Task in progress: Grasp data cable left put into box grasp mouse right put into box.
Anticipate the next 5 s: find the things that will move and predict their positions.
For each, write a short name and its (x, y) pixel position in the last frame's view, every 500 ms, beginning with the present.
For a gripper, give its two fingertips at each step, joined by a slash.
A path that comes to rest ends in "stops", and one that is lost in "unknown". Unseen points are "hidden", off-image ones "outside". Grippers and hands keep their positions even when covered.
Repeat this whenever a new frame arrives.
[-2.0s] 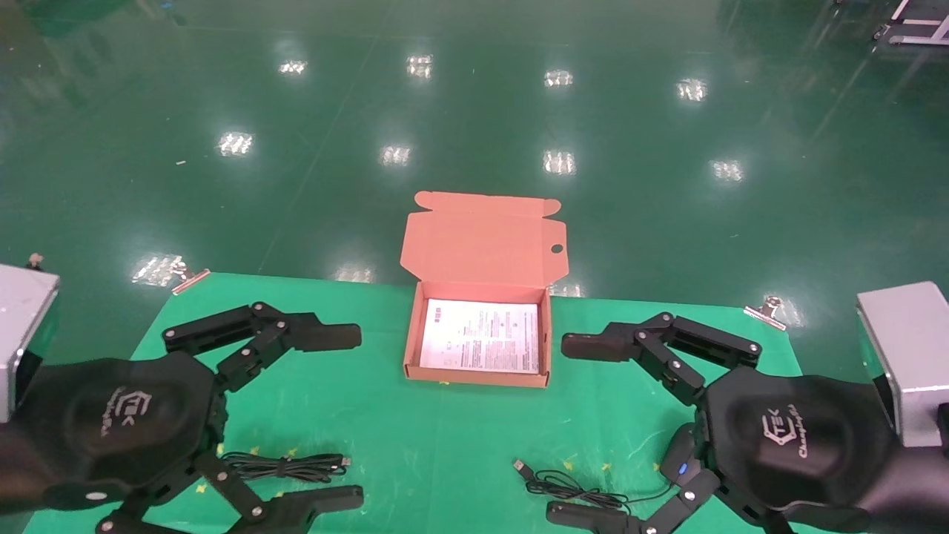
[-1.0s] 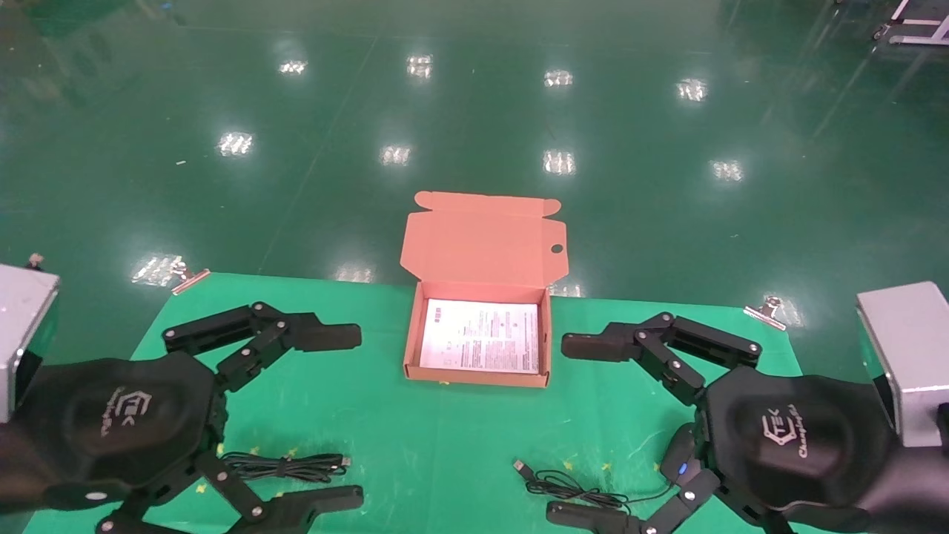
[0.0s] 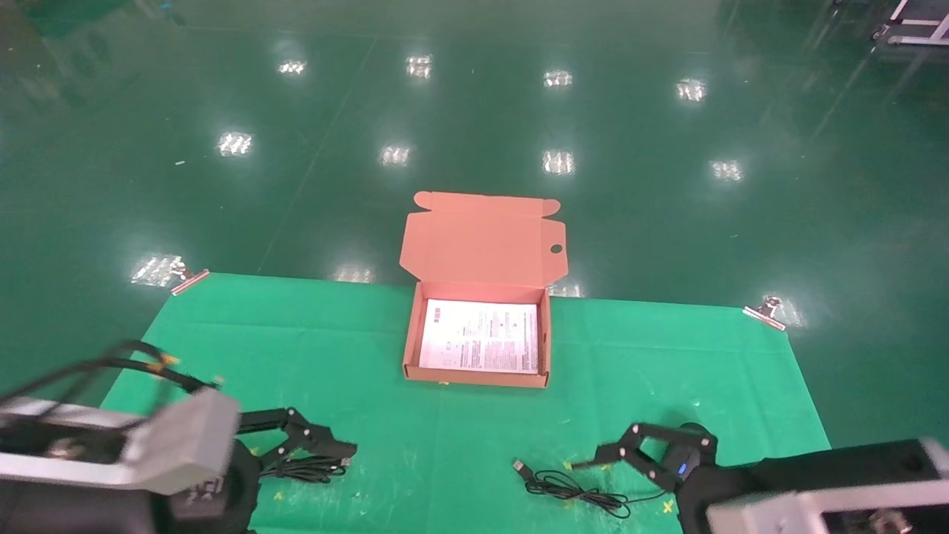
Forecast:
black bundled data cable: (283, 467) (283, 467) (283, 467) (283, 467) (283, 467) (283, 467) (286, 468) (287, 472) (287, 473) (267, 356) (310, 223)
black wired mouse: (684, 452) (684, 452) (684, 452) (684, 452) (684, 452) (684, 452) (684, 452) (684, 452) (684, 452) (686, 409) (531, 259)
robot's left gripper: outside/(349, 474) outside/(282, 484) outside/(270, 466) (275, 521)/(276, 460) (272, 513)/(270, 456) (273, 509)/(271, 458) (276, 501)/(274, 468) (276, 491)/(276, 479) (273, 480)/(273, 474) (258, 373)/(257, 367) (298, 236)/(296, 231)
robot's right gripper: outside/(588, 484) outside/(614, 500) outside/(613, 486) outside/(600, 472) outside/(590, 474) (611, 533)/(591, 478) (604, 523)/(591, 487) (598, 510)/(594, 498) (600, 496)/(598, 492) (630, 367)/(630, 363) (570, 191)/(570, 187)

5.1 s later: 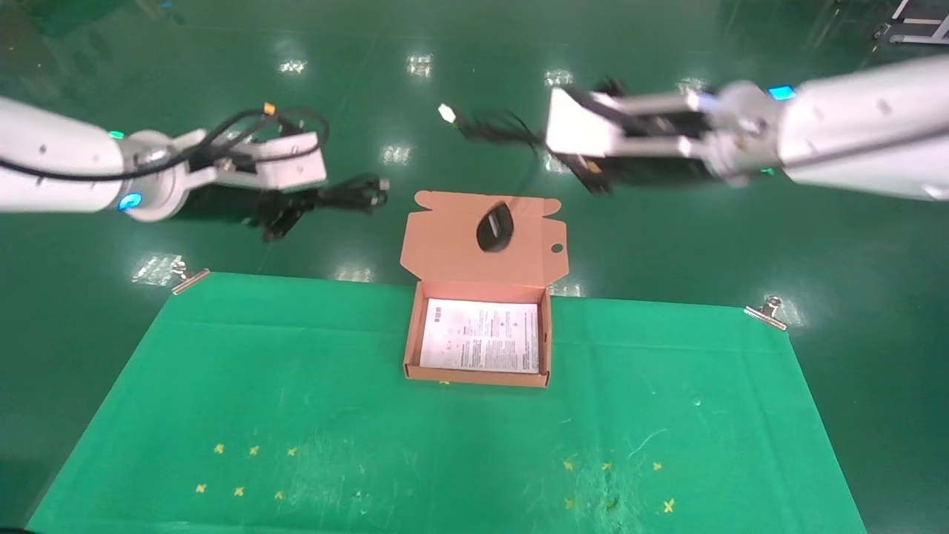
black bundled data cable: (320, 197) (330, 171) (278, 184) (247, 195) (242, 197) (263, 204) (331, 226) (423, 267) (469, 295) (477, 314) (473, 333)
black wired mouse: (495, 225) (482, 223) (479, 250) (470, 293) (460, 335) (473, 343) (485, 344) stops
robot's left gripper: (306, 218)/(305, 213) (315, 180)/(314, 175) (258, 196)/(257, 191) (221, 210)/(220, 204) (221, 210)/(219, 205) (231, 214)/(229, 208) (322, 238)/(321, 234) (420, 277)/(420, 273) (465, 301)/(465, 296) (466, 301)/(466, 293) (456, 248)/(452, 223)
robot's right gripper: (549, 162)/(549, 157) (494, 110)/(494, 105) (470, 149)/(470, 145) (453, 214)/(454, 210) (470, 281)/(471, 278) (473, 299)/(473, 294) (512, 272)/(515, 253) (582, 260)/(590, 215) (591, 269)/(602, 211) (591, 266)/(602, 206) (597, 224)/(609, 159)

